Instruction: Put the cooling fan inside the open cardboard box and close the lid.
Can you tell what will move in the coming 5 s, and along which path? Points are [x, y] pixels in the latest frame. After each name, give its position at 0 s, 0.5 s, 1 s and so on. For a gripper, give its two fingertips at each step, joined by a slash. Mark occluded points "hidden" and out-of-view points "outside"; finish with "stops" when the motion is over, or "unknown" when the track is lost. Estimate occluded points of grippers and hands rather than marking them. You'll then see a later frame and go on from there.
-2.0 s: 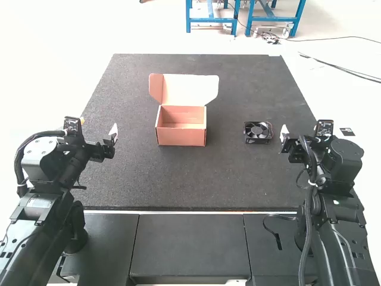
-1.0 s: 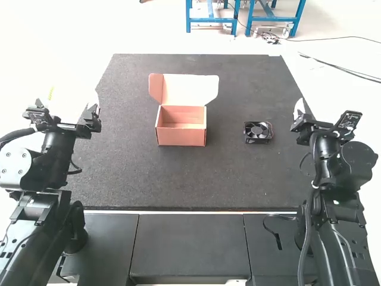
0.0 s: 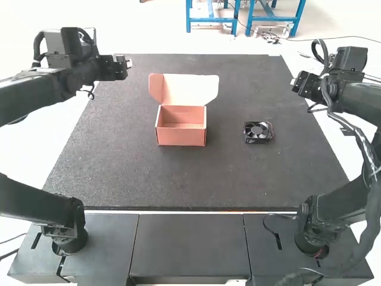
black cooling fan: [258, 132] [258, 132] [258, 132] [258, 132] [258, 133] [259, 134] [258, 125] [230, 113] [192, 122] [183, 110] [182, 113]
robot's left gripper: [102, 65]/[128, 62] [124, 59]/[145, 57] [129, 70]/[149, 68] [129, 73]/[148, 71] [128, 72]/[148, 70] [128, 72]/[148, 70] [124, 90]/[145, 92] [110, 62]/[135, 70] [120, 57]/[145, 66] [120, 62]/[146, 69] [120, 63]/[146, 69]
robot's right gripper: [293, 84]/[318, 92] [271, 125]/[293, 126] [265, 130]/[287, 128] [264, 132]/[285, 130] [269, 133]/[273, 132] [270, 132]/[270, 132] [277, 120]/[277, 120] [245, 107]/[245, 107] [206, 117]/[206, 117] [196, 106]/[196, 106] [195, 109]/[195, 109]

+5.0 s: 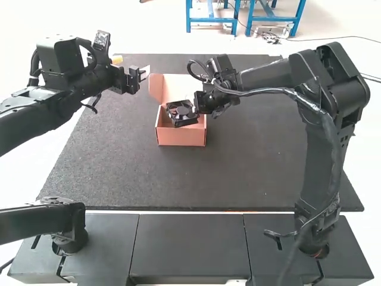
black cooling fan: [182, 113] [182, 114] [183, 120] [185, 127] stops
robot's left gripper: [120, 63]/[146, 69] [120, 63]/[146, 70] [120, 63]/[146, 70] [122, 64]/[147, 71] [127, 76]/[151, 83] [118, 71]/[142, 75] [111, 71]/[135, 75] [112, 70]/[136, 74] [112, 72]/[136, 76] [112, 71]/[136, 75] [120, 69]/[143, 73]
robot's right gripper: [195, 109]/[195, 109] [194, 110]/[194, 110] [195, 115]/[195, 115] [192, 112]/[197, 112] [192, 81]/[205, 79] [218, 69]/[231, 68] [208, 82]/[221, 80] [213, 80]/[225, 79] [217, 81]/[220, 81] [215, 79]/[215, 79] [213, 77]/[213, 77]

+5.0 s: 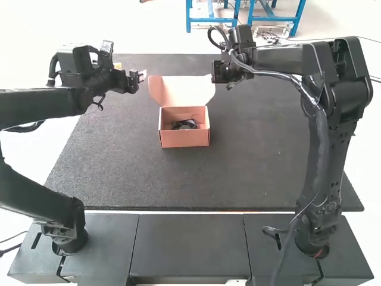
robot's left gripper: [120, 69]/[143, 73] [132, 76]/[154, 79] [125, 72]/[147, 75] [136, 78]/[157, 82] [138, 81]/[157, 85] [147, 83]/[151, 84] [152, 83]/[152, 83] [145, 82]/[156, 84] [138, 84]/[154, 86] [143, 89]/[155, 90] [151, 86]/[151, 86]
robot's right gripper: [213, 77]/[213, 77] [212, 73]/[212, 73] [214, 82]/[214, 82] [214, 81]/[214, 81] [213, 81]/[213, 81] [213, 83]/[213, 83] stops

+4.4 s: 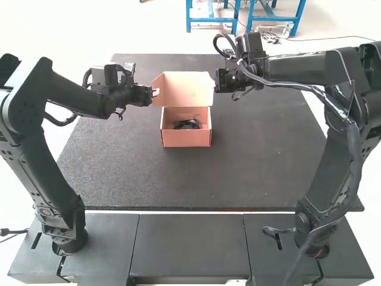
pink cardboard box with lid: [185, 108] [185, 109] [185, 110] [185, 110] [186, 115] [188, 120] [189, 123] [190, 126] stops
robot's left gripper: [142, 89]/[156, 90] [150, 86]/[150, 86] [152, 85]/[152, 85] [160, 88]/[160, 88] [167, 106]/[167, 106] [165, 116]/[165, 116] [163, 125]/[163, 125] [160, 129]/[172, 133] [158, 114]/[174, 119] [143, 31]/[160, 35] [186, 77]/[200, 78]
robot's right gripper: [213, 85]/[213, 85] [213, 85]/[213, 85] [212, 85]/[212, 85] [205, 86]/[205, 86] [206, 102]/[206, 102] [209, 114]/[209, 114] [212, 126]/[212, 126] [211, 132]/[217, 131] [209, 130]/[229, 127] [220, 151]/[240, 146] [215, 120]/[235, 115]

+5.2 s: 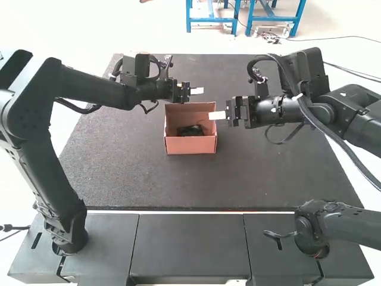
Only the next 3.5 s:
robot's left gripper: [184, 89]/[199, 90] [181, 125]/[196, 128] [182, 128]/[197, 133] [125, 55]/[150, 62] [74, 76]/[105, 81] [94, 96]/[123, 109] [84, 109]/[115, 123] [77, 116]/[107, 120]
robot's right gripper: [213, 116]/[233, 112] [211, 106]/[232, 104] [213, 102]/[234, 100] [278, 65]/[315, 62] [305, 101]/[343, 104] [311, 96]/[350, 100] [302, 101]/[334, 108] [287, 116]/[318, 118]

